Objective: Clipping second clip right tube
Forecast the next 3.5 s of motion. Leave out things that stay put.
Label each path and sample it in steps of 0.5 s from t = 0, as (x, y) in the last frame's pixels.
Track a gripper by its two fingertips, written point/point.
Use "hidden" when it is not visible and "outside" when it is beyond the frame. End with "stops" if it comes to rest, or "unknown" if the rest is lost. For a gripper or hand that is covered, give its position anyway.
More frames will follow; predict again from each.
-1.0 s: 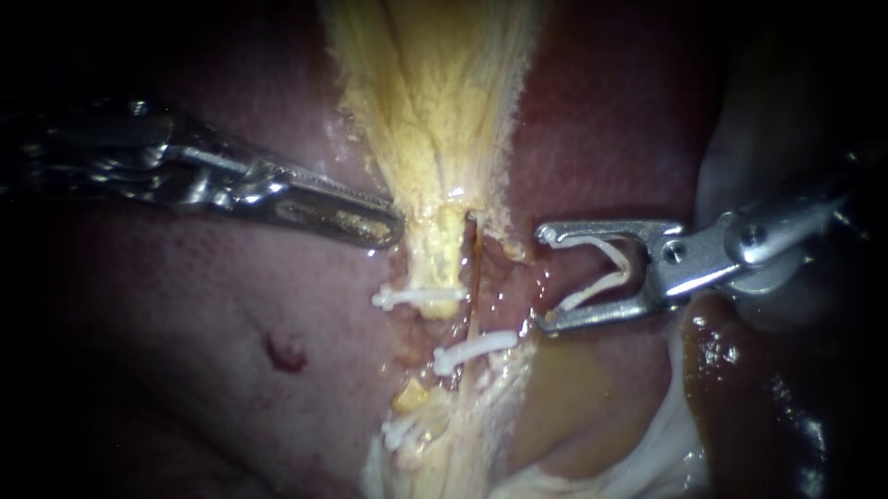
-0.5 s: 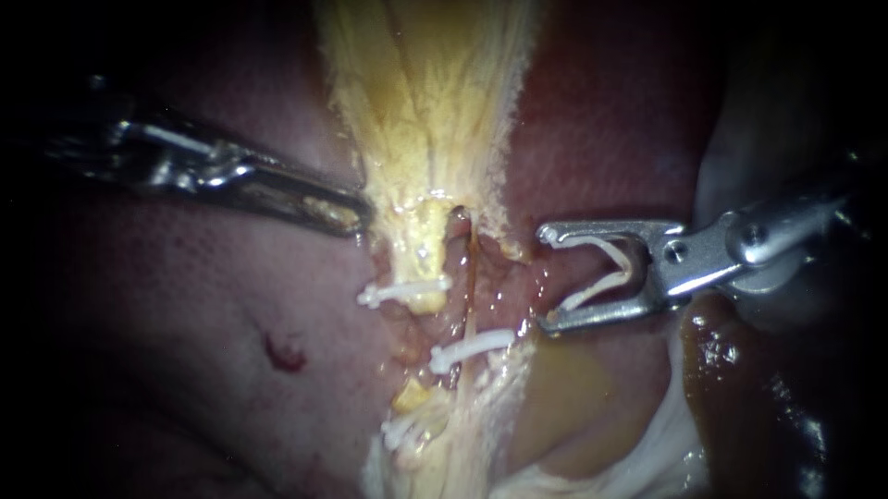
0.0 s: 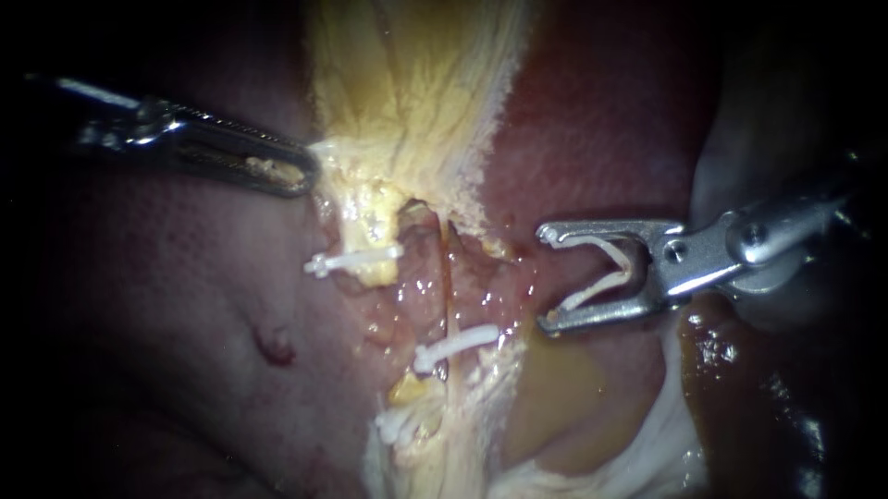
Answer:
white surgical clip: (588, 273) (544, 305) (499, 322) (483, 336) (466, 350) (456, 361) stops
right gripper: (538, 233)/(542, 327) (494, 270)/(495, 359) (459, 291)/(457, 369) (438, 307)/(442, 385) (418, 322)/(427, 401) (404, 339)/(415, 405) (401, 359)/(407, 392) (405, 367)/(410, 388)

